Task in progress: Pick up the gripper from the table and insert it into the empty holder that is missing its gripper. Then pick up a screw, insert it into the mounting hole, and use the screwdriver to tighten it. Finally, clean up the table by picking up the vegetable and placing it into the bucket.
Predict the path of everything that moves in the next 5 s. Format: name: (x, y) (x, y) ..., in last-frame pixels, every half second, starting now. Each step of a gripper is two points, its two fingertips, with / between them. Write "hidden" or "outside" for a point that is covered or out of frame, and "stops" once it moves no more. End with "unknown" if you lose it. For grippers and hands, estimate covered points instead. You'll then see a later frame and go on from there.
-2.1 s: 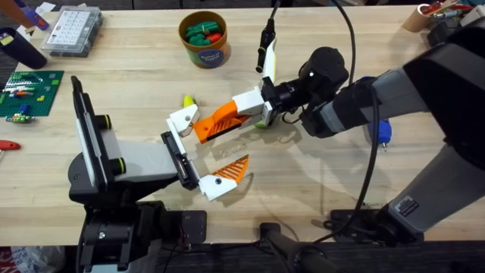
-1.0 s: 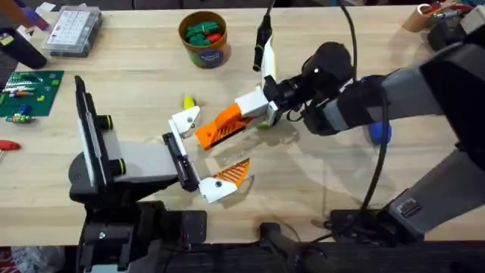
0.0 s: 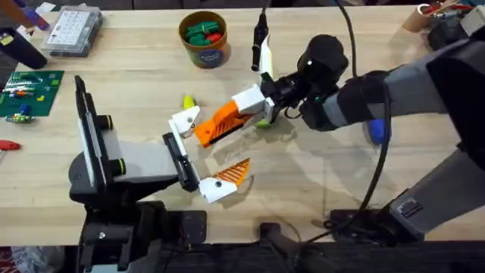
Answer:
orange ribbed gripper finger: (219, 130) (218, 128) (217, 126) (216, 125) (213, 123) (210, 121) stops
robot's right gripper: (217, 123)/(217, 123) (216, 121)/(216, 121) (215, 119)/(215, 119) (214, 117)/(214, 117) (212, 114)/(212, 114) (206, 115)/(206, 115) (202, 114)/(202, 114) (202, 114)/(202, 114) (195, 108)/(203, 125) (193, 108)/(202, 128) (206, 101)/(212, 122)

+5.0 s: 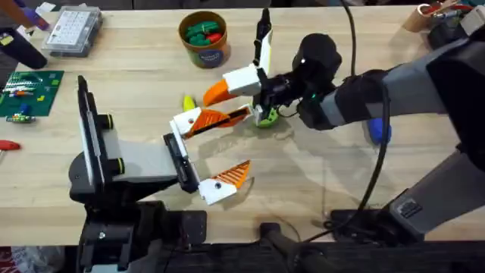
robot's right gripper: (206, 101)/(212, 122) (213, 105)/(217, 124) (214, 111)/(217, 123) (216, 117)/(216, 117) (215, 115)/(215, 115) (213, 116)/(213, 116) (213, 116)/(213, 116) (212, 116)/(212, 116) (212, 116)/(212, 116) (212, 115)/(212, 116) (206, 101)/(213, 122)

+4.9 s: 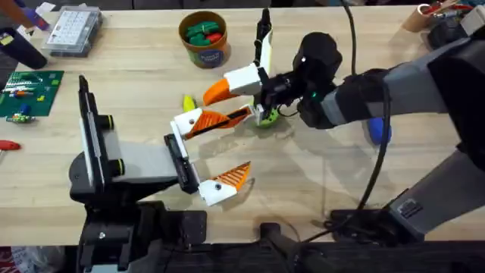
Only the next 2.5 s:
robot's right gripper: (206, 101)/(213, 122) (206, 100)/(214, 123) (233, 60)/(235, 84) (251, 26)/(265, 50) (303, 33)/(334, 36) (316, 90)/(350, 80)

